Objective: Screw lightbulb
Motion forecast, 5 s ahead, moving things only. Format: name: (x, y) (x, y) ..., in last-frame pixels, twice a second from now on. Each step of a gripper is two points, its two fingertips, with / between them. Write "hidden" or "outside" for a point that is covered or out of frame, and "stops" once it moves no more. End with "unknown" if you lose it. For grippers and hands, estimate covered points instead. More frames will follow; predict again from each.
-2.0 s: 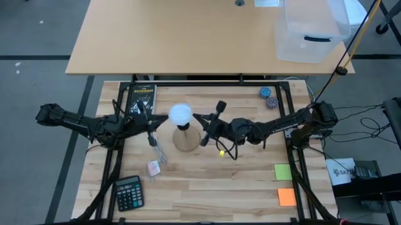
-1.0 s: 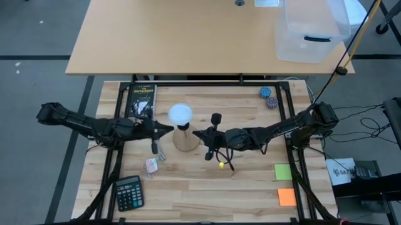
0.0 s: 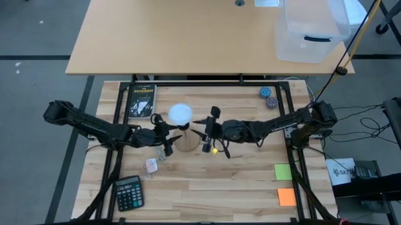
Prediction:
white globe lightbulb: (180, 115) (180, 115) (180, 115) (180, 115) (181, 114) (181, 114) (182, 112) (184, 109) (185, 108) (184, 112) (183, 116)
lamp socket with round wooden base: (186, 137) (186, 137) (186, 137) (186, 137) (186, 137) (186, 137) (188, 134) (190, 130) (190, 129) (191, 132) (192, 135)
robot's left gripper: (179, 126)/(182, 134) (179, 124)/(182, 132) (182, 126)/(185, 134) (186, 127)/(188, 133) (191, 130)/(192, 131) (191, 131)/(192, 132) (191, 129)/(191, 131) (192, 124)/(193, 125) (194, 123)/(195, 124) (196, 127)/(196, 128) (197, 133)/(198, 135)
robot's right gripper: (191, 129)/(193, 122) (187, 127)/(190, 117) (187, 123)/(190, 114) (187, 123)/(190, 114) (187, 123)/(191, 114) (187, 125)/(190, 115) (186, 124)/(189, 115) (184, 120)/(188, 111) (182, 116)/(186, 109) (181, 119)/(183, 112) (182, 124)/(183, 118)

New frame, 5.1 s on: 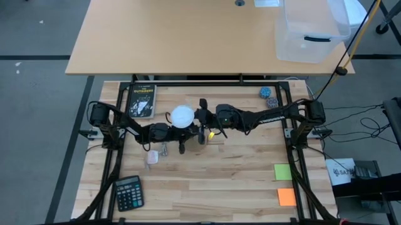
white globe lightbulb: (183, 117) (187, 126) (190, 130) (189, 130) (188, 124) (185, 115) (183, 107) (181, 106) (182, 105) (182, 106) (180, 108)
lamp socket with round wooden base: (192, 136) (192, 146) (192, 150) (192, 149) (192, 144) (191, 135) (190, 128) stops
robot's left gripper: (198, 135)/(198, 137) (197, 147)/(197, 148) (196, 151)/(196, 152) (197, 148)/(197, 149) (198, 139)/(198, 141) (195, 129)/(196, 130) (192, 122)/(192, 123) (191, 121)/(192, 122) (191, 121)/(192, 122) (191, 122)/(192, 123) (193, 125)/(194, 127)
robot's right gripper: (182, 126)/(183, 119) (186, 135)/(184, 129) (190, 141)/(186, 134) (189, 140)/(185, 129) (188, 138)/(187, 125) (188, 126)/(191, 114) (188, 121)/(194, 111) (182, 118)/(187, 108) (181, 113)/(187, 103) (180, 112)/(184, 105) (180, 115)/(182, 108)

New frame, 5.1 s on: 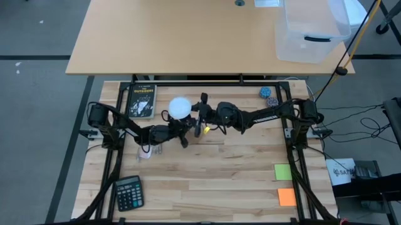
white globe lightbulb: (180, 109) (185, 117) (189, 126) (190, 128) (189, 127) (189, 126) (189, 125) (189, 124) (189, 117) (187, 112) (186, 111)
lamp socket with round wooden base: (189, 129) (191, 137) (193, 145) (192, 148) (193, 148) (193, 147) (194, 147) (194, 146) (194, 140) (193, 135) (193, 133)
robot's left gripper: (194, 126)/(194, 127) (196, 133)/(197, 134) (197, 146)/(197, 147) (196, 148)/(196, 150) (197, 146)/(196, 147) (197, 144)/(197, 145) (197, 143)/(197, 144) (197, 142)/(197, 143) (198, 135)/(198, 137) (196, 129)/(197, 130) (195, 125)/(195, 127)
robot's right gripper: (180, 116)/(181, 109) (183, 121)/(182, 114) (191, 133)/(187, 126) (192, 136)/(187, 129) (191, 136)/(185, 126) (194, 131)/(189, 119) (206, 130)/(203, 119) (210, 122)/(210, 111) (215, 123)/(217, 112) (194, 126)/(198, 115) (182, 119)/(188, 108)

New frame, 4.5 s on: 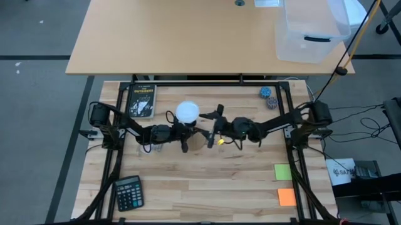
white globe lightbulb: (187, 112) (186, 111) (184, 110) (183, 112) (182, 120) (185, 126) (187, 127) (189, 124) (188, 117) (186, 109) (185, 107)
lamp socket with round wooden base: (193, 135) (193, 133) (192, 132) (192, 133) (192, 140) (192, 147) (193, 147) (194, 145) (194, 138) (192, 131) (192, 129)
robot's left gripper: (196, 129)/(197, 130) (195, 125)/(195, 127) (194, 126)/(195, 127) (195, 129)/(196, 130) (198, 139)/(198, 140) (197, 150)/(196, 151) (197, 149)/(197, 150) (197, 146)/(197, 147) (197, 134)/(197, 135) (194, 126)/(195, 127) (194, 126)/(195, 127)
robot's right gripper: (194, 126)/(198, 115) (182, 119)/(188, 108) (181, 117)/(186, 108) (182, 119)/(185, 110) (182, 127)/(182, 118) (187, 135)/(184, 126) (193, 136)/(188, 124) (204, 132)/(201, 119) (197, 132)/(197, 120) (186, 121)/(191, 111) (183, 117)/(188, 107)

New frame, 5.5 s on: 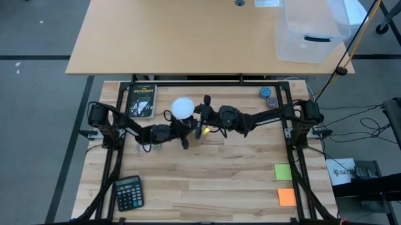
white globe lightbulb: (183, 109) (182, 111) (189, 122) (193, 128) (191, 128) (190, 128) (190, 125) (190, 121) (190, 117) (189, 115) (187, 109)
lamp socket with round wooden base: (191, 130) (191, 131) (192, 143) (193, 149) (193, 150) (192, 150) (193, 147) (194, 144) (194, 141) (194, 137) (193, 132)
robot's left gripper: (194, 127)/(195, 128) (196, 131)/(196, 132) (197, 145)/(197, 146) (196, 152)/(195, 153) (196, 151)/(195, 152) (196, 149)/(196, 150) (197, 140)/(197, 141) (197, 138)/(197, 139) (197, 136)/(197, 137) (196, 132)/(196, 133) (194, 127)/(195, 128)
robot's right gripper: (182, 116)/(184, 110) (182, 119)/(182, 113) (189, 131)/(185, 125) (193, 137)/(189, 131) (192, 140)/(186, 131) (195, 137)/(189, 126) (202, 132)/(199, 120) (199, 137)/(200, 124) (201, 137)/(205, 125) (195, 131)/(200, 120) (183, 119)/(190, 109)

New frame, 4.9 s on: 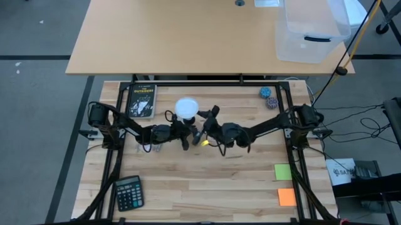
white globe lightbulb: (187, 109) (186, 109) (184, 109) (181, 111) (188, 117) (191, 123) (193, 128) (191, 128) stops
lamp socket with round wooden base: (193, 132) (192, 132) (191, 131) (190, 132) (193, 138) (193, 142) (192, 146) stops
robot's left gripper: (194, 127)/(195, 128) (194, 127)/(195, 128) (195, 130)/(195, 131) (195, 133)/(195, 134) (196, 139)/(196, 140) (197, 148)/(196, 149) (196, 148)/(196, 149) (196, 148)/(196, 149) (196, 148)/(196, 149) (196, 148)/(196, 149) (197, 144)/(197, 145)
robot's right gripper: (185, 120)/(192, 110) (181, 117)/(186, 109) (180, 117)/(183, 111) (179, 121)/(180, 114) (186, 127)/(184, 120) (192, 136)/(188, 131) (192, 139)/(187, 133) (192, 141)/(184, 131) (192, 130)/(185, 121) (200, 129)/(194, 119) (208, 130)/(207, 119)

